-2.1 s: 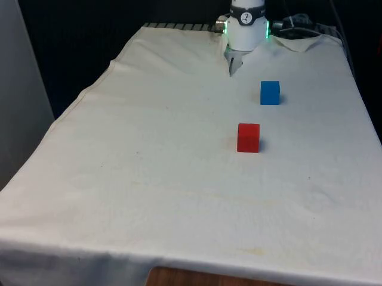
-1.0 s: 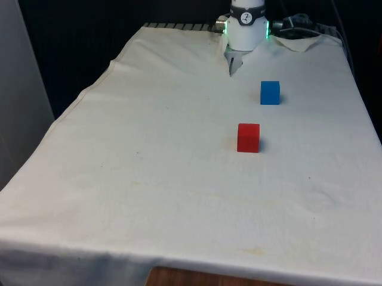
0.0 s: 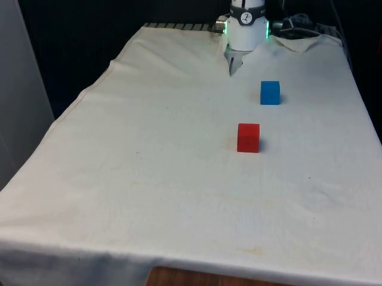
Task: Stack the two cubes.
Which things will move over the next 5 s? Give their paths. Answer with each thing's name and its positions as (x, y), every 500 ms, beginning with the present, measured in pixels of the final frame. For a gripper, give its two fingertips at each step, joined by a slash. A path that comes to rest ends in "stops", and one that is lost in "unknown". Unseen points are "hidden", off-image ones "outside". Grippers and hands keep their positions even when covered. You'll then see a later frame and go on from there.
blue cube: (270, 93) (270, 93) (270, 93) (270, 93) (270, 93) (270, 93) (270, 93) (269, 88) (268, 76) (266, 70) (264, 70)
robot gripper: (243, 8)/(284, 10) (246, 29)/(285, 30) (247, 48)/(284, 49) (249, 67)/(284, 67) (251, 83)/(286, 83) (254, 91)/(283, 90) (257, 93)/(281, 93) (258, 88)/(280, 88) (256, 77)/(279, 77) (254, 71)/(278, 71) (252, 71)/(276, 71)

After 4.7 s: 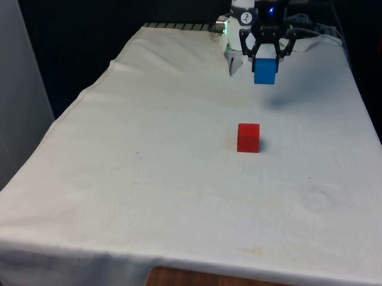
blue cube: (265, 71) (263, 70) (262, 72) (260, 83) (258, 94) (255, 104) (254, 112) (248, 119) stops
robot gripper: (253, 71)/(277, 72) (251, 70)/(275, 71) (249, 73)/(275, 73) (247, 83)/(273, 84) (245, 94)/(271, 95) (242, 104)/(269, 105) (241, 112)/(268, 113) (235, 118)/(261, 119) (233, 119)/(259, 121) (229, 117)/(263, 119) (226, 111)/(268, 112)

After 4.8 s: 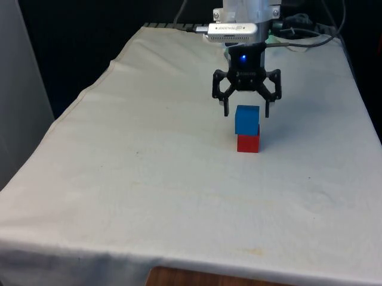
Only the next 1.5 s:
robot gripper: (226, 116)/(267, 117) (227, 103)/(269, 104) (226, 90)/(270, 91) (225, 81)/(269, 82)

